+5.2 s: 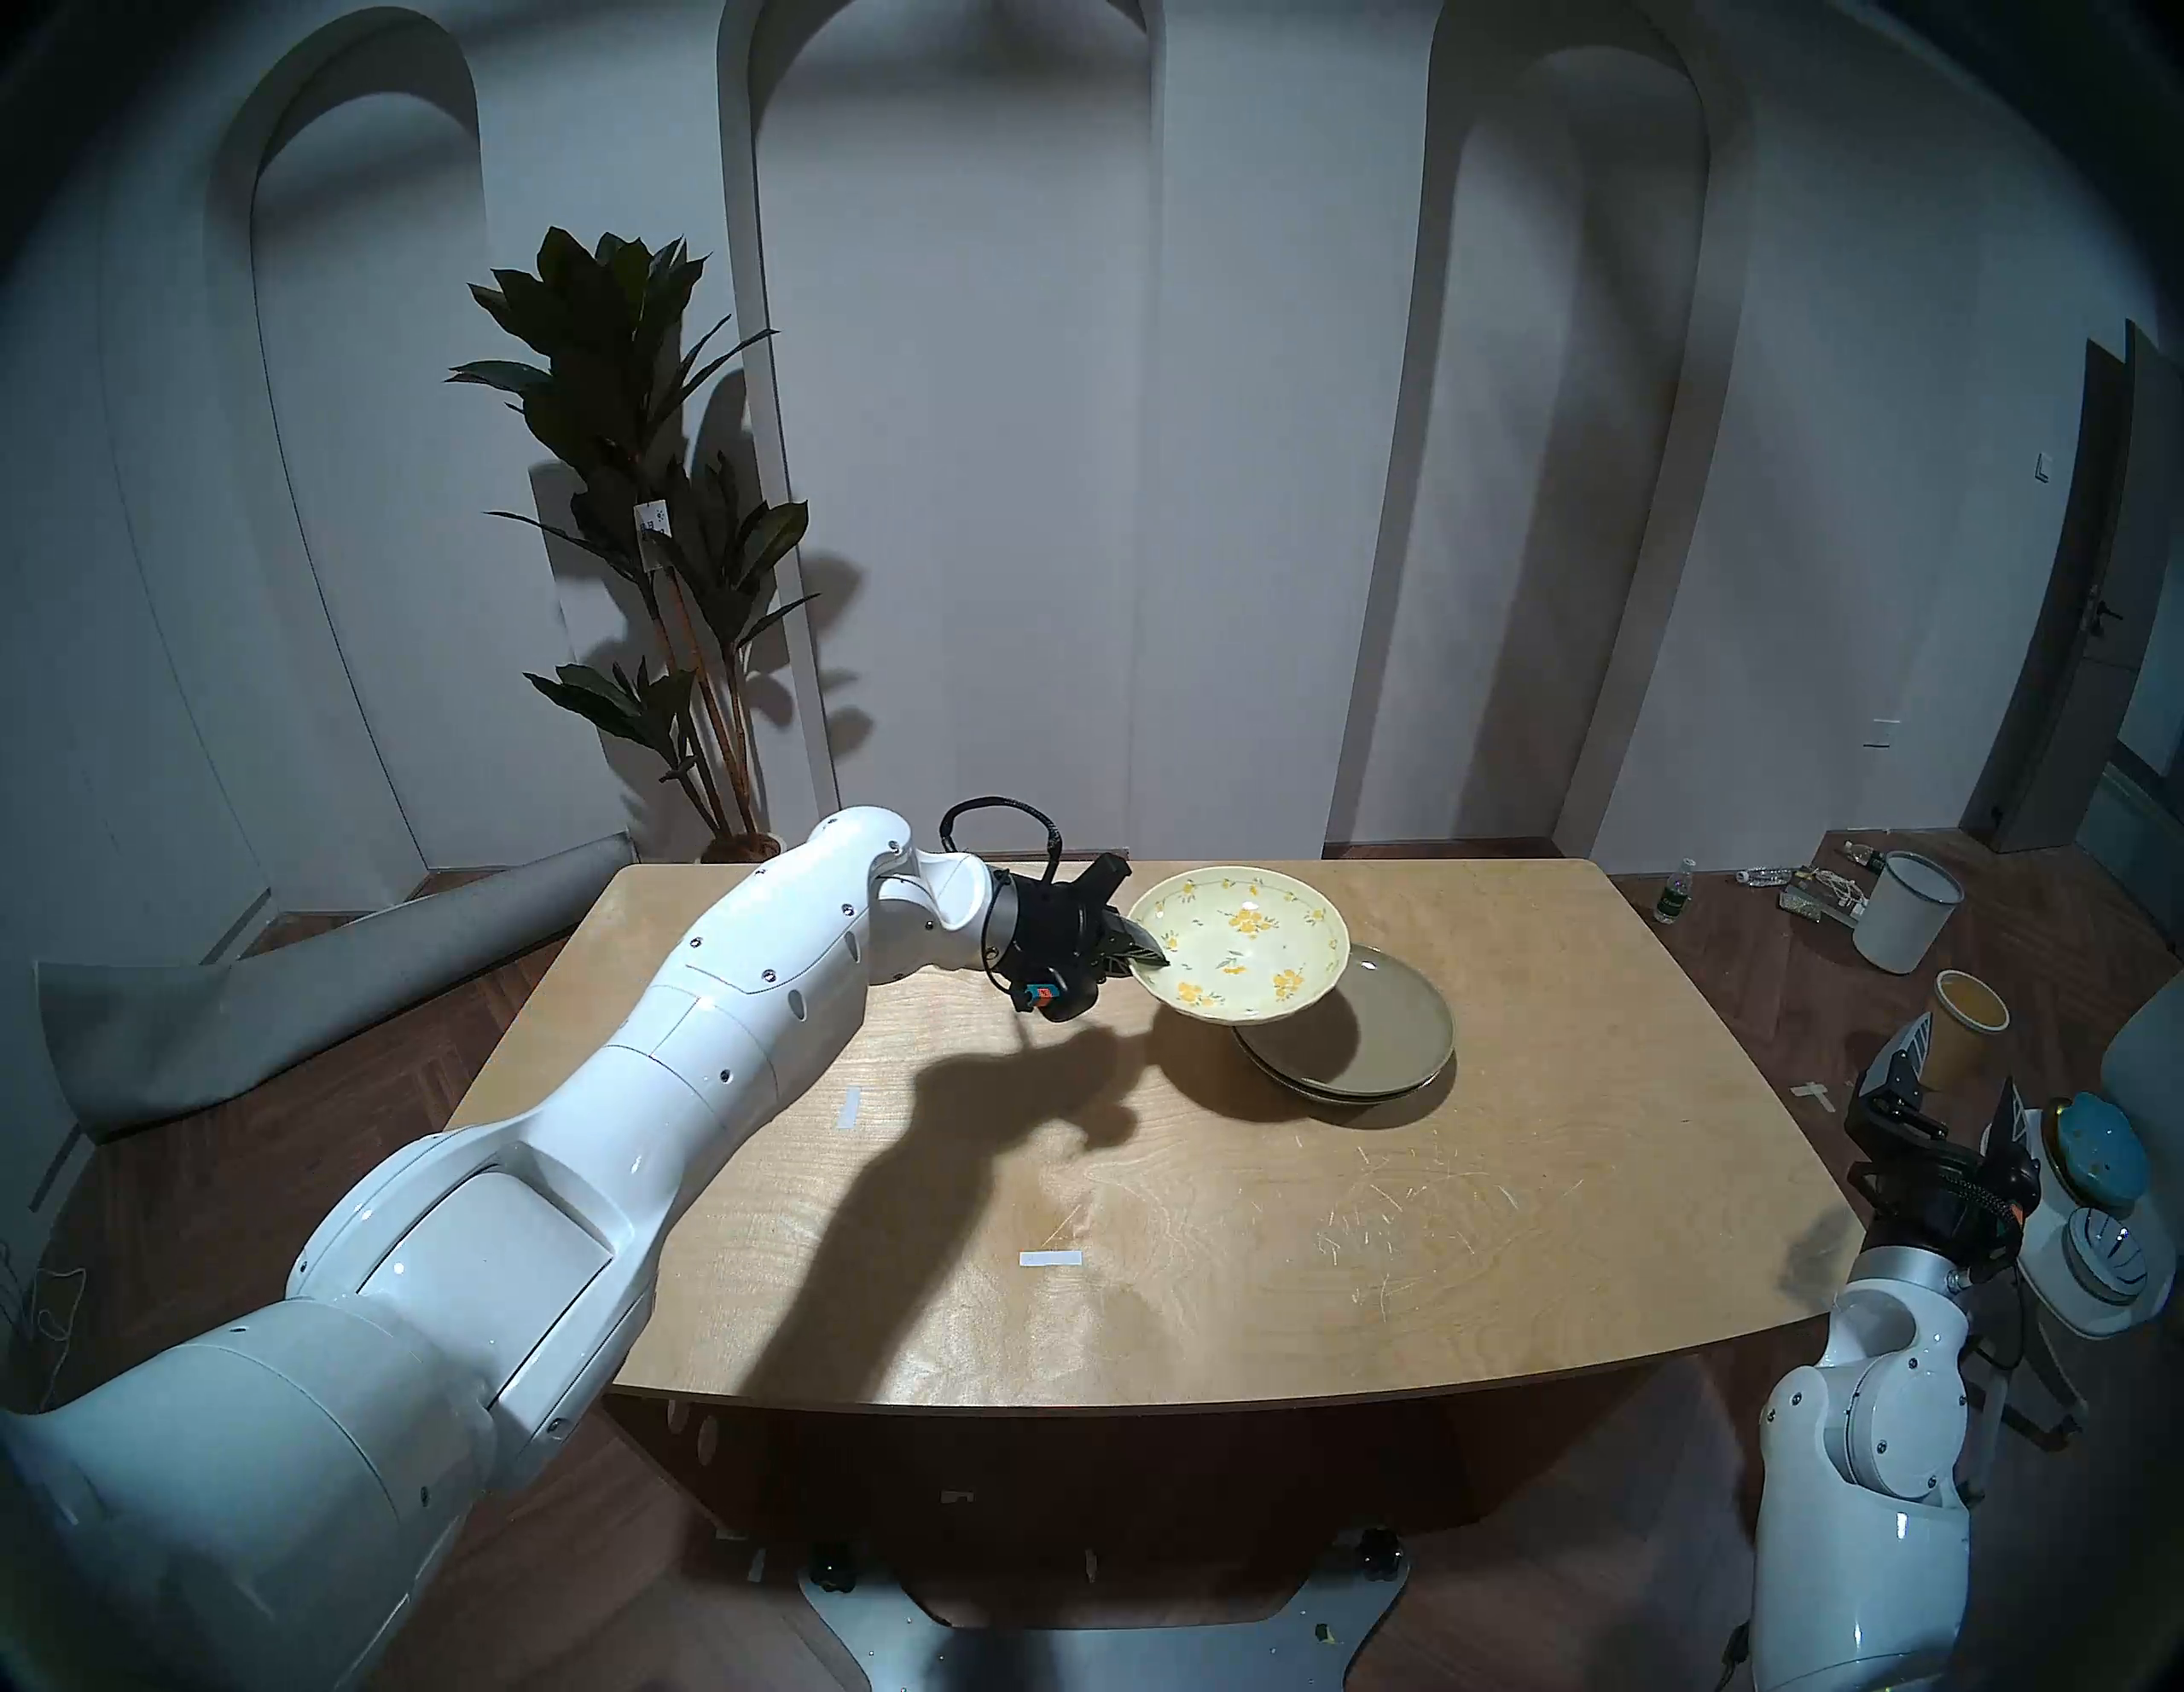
yellow floral plate: [1235, 945] [1314, 965] [1346, 974] [1372, 982] [1378, 989] [1368, 993] [1360, 993] stops
robot's left gripper: [1155, 960]/[1154, 962] [1226, 980]/[1225, 981] [1269, 1002]/[1268, 1004] [1302, 994]/[1300, 996] [1300, 1009]/[1298, 1011] [1311, 985]/[1292, 1007] [1329, 957]/[1289, 1001] [1302, 948]/[1268, 985] [1292, 918]/[1238, 975] [1243, 875]/[1195, 935] [1107, 671]/[1095, 748]
robot's right gripper: [1988, 1061]/[1919, 1003] [1987, 1081]/[1921, 1022] [1993, 1107]/[1936, 1049] [1996, 1127]/[1945, 1070] [1997, 1137]/[1952, 1082] [1996, 1154]/[1957, 1102] [1995, 1159]/[1957, 1108] [1992, 1160]/[1951, 1108] [1990, 1157]/[1946, 1105] [1984, 1149]/[1935, 1098] [1935, 1105]/[1860, 1059]

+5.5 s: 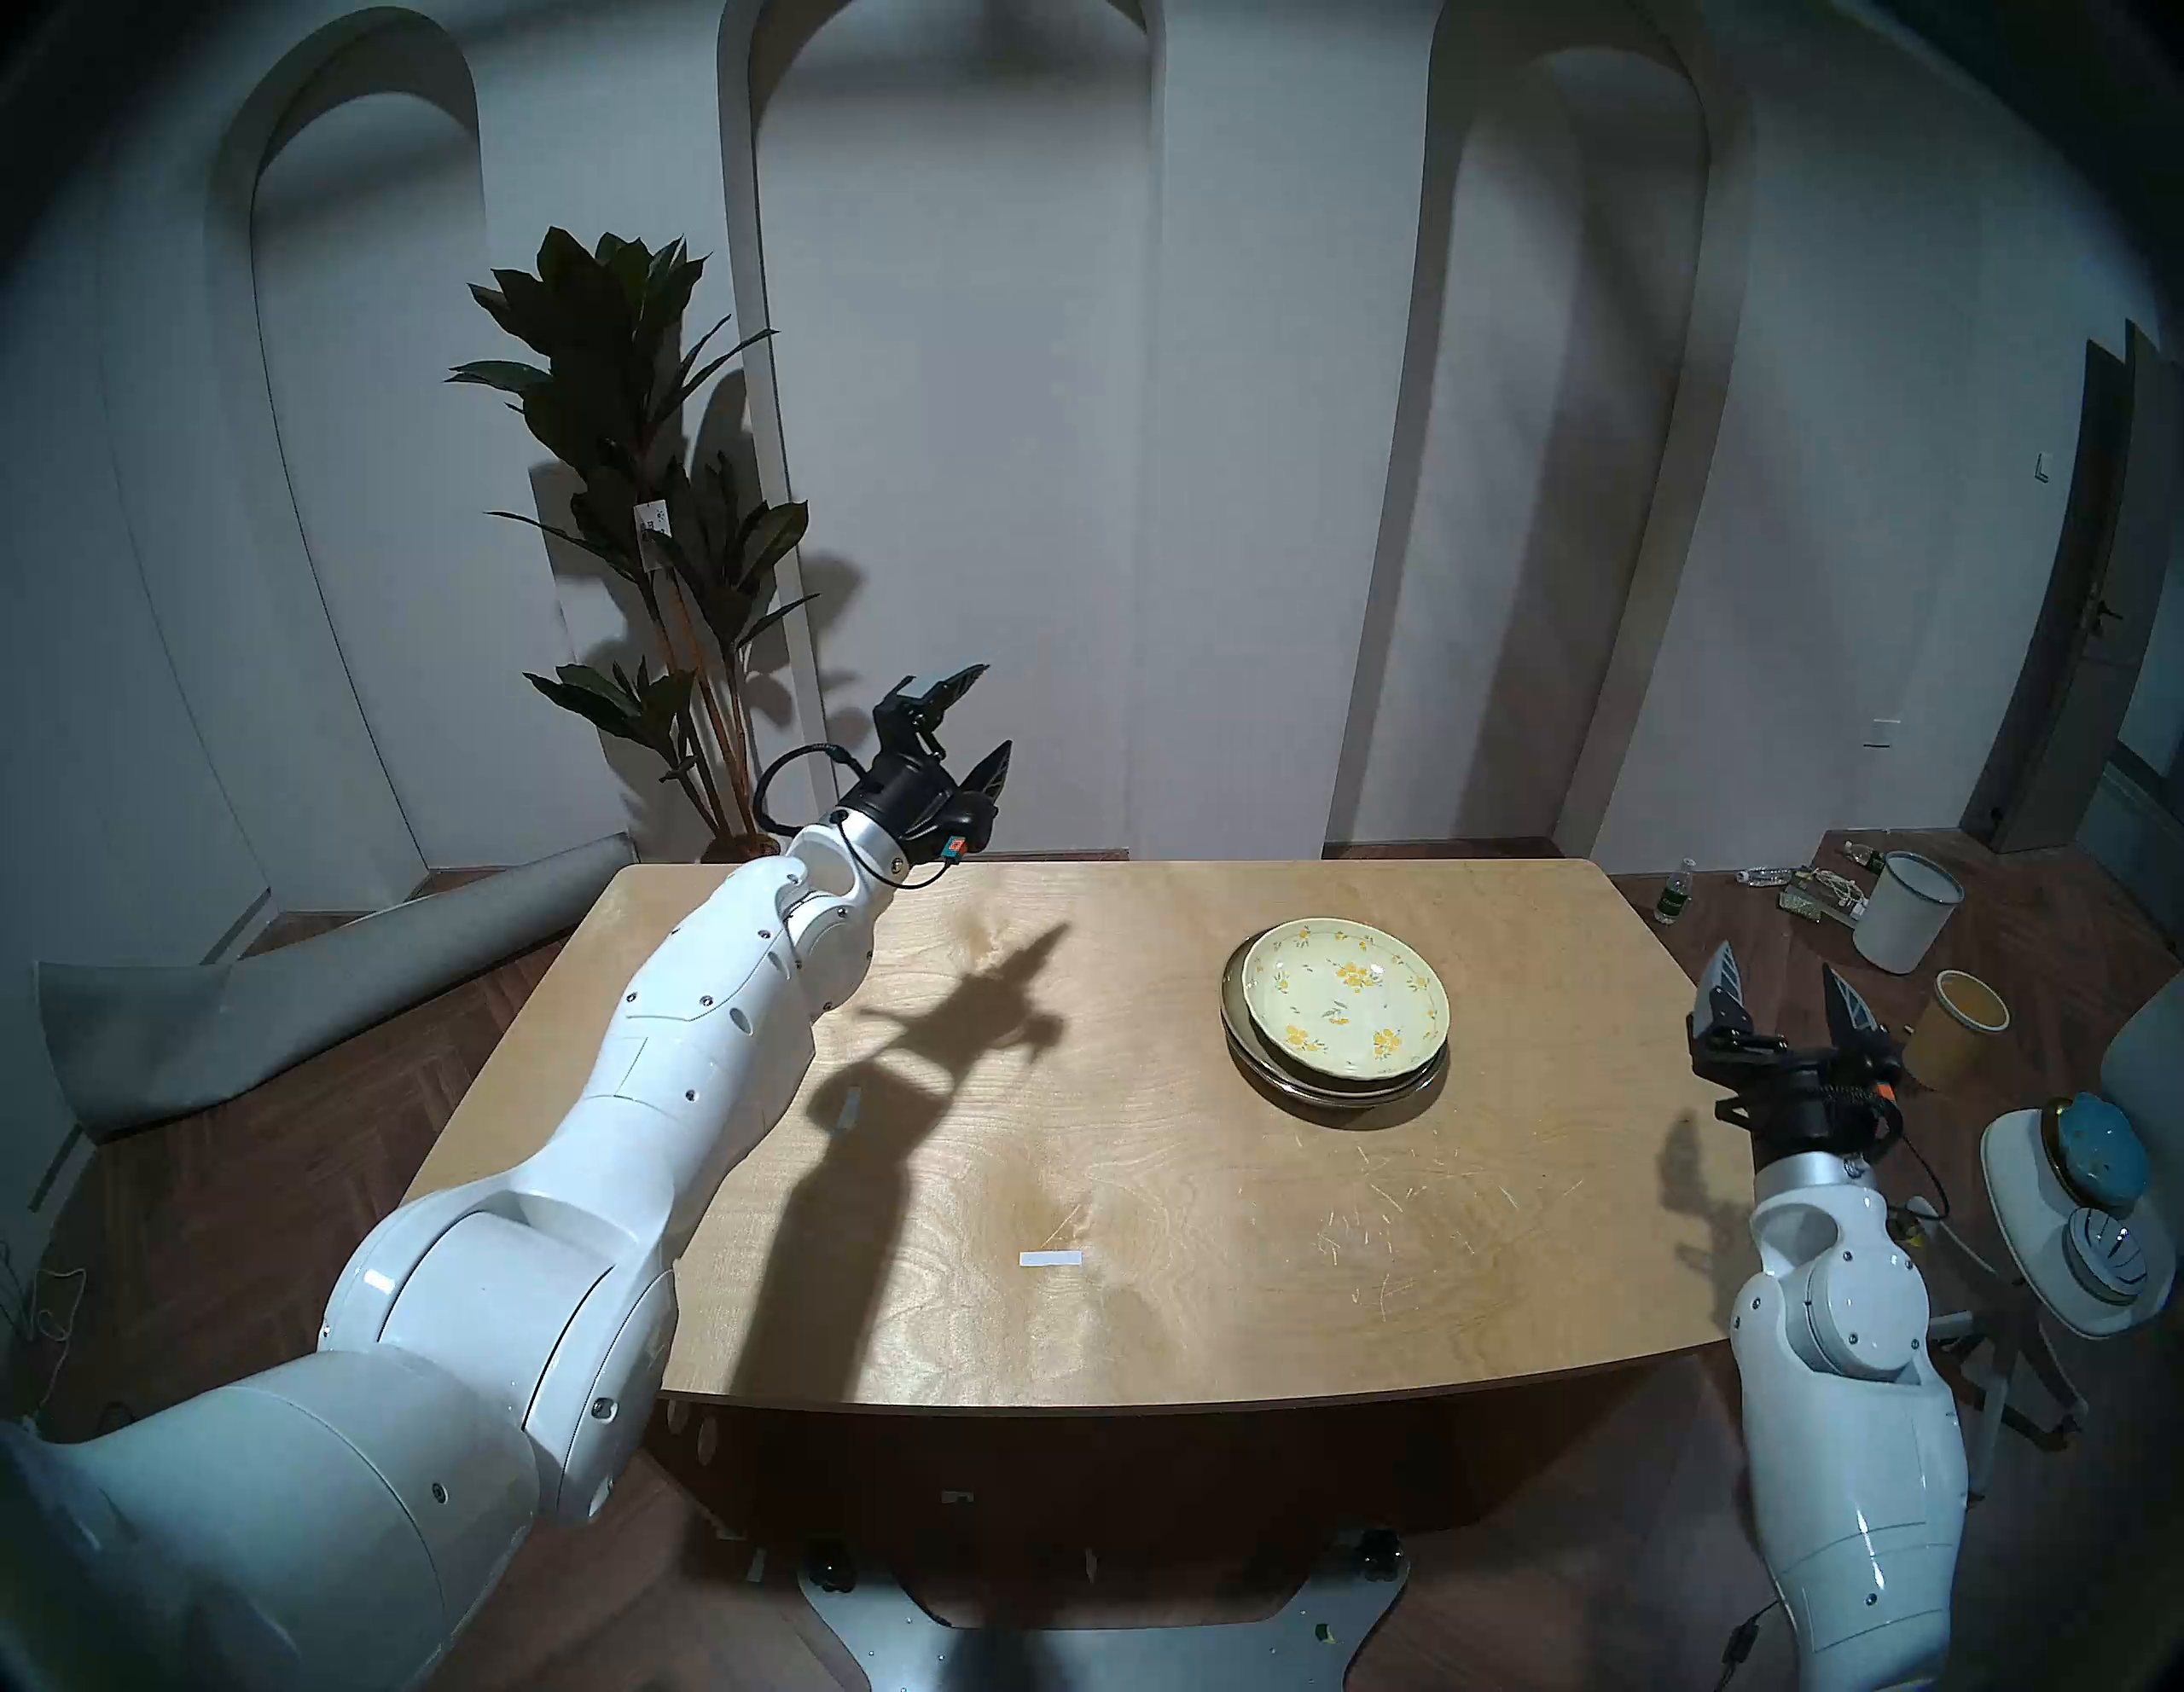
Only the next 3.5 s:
robot's left gripper: [980, 669]/[1005, 743] [837, 612]/[897, 679] [791, 606]/[868, 664] [742, 648]/[826, 687] [745, 698]/[826, 717] [747, 714]/[826, 725] [728, 732]/[812, 741] [735, 743]/[819, 752]
robot's right gripper: [1816, 964]/[1719, 941] [1756, 886]/[1655, 878] [1718, 874]/[1617, 875] [1695, 881]/[1593, 882] [1679, 871]/[1578, 874] [1629, 858]/[1532, 867] [1618, 823]/[1521, 835] [1622, 816]/[1524, 828]

